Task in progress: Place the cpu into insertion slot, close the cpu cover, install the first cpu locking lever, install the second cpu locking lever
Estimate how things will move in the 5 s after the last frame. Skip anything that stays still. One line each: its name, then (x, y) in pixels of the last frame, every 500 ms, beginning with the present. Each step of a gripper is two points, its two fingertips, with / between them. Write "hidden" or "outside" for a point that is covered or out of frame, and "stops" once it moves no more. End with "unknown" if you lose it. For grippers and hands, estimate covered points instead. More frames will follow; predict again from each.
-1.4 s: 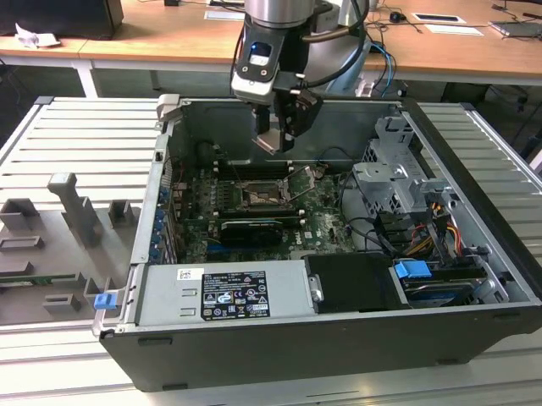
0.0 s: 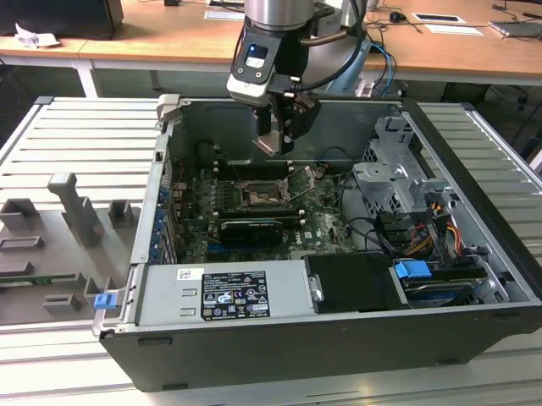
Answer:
gripper: (284, 156)/(265, 141) (284, 157)/(265, 141) (284, 157)/(266, 142) (283, 158)/(266, 142) (283, 158)/(266, 142) (283, 159)/(266, 143) (283, 162)/(268, 144) (282, 163)/(270, 146) (282, 164)/(270, 146) (281, 166)/(271, 148) (280, 169)/(272, 150)

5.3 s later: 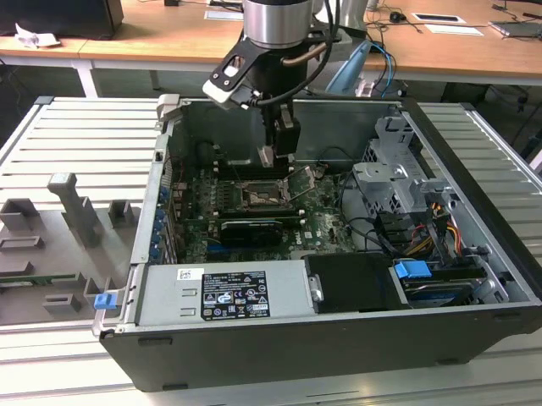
silver square CPU: (273, 155) (271, 161) (270, 166) (269, 169) (265, 171) (261, 173) (262, 178) (262, 182) (263, 186) (263, 189) (263, 191)
gripper: (279, 171)/(273, 153) (278, 177)/(272, 159) (275, 181)/(270, 163) (273, 186)/(270, 167) (268, 185)/(264, 167) (264, 187)/(261, 169) (263, 192)/(261, 175) (264, 198)/(261, 180) (264, 201)/(261, 183) (263, 204)/(261, 186) (263, 207)/(261, 189)

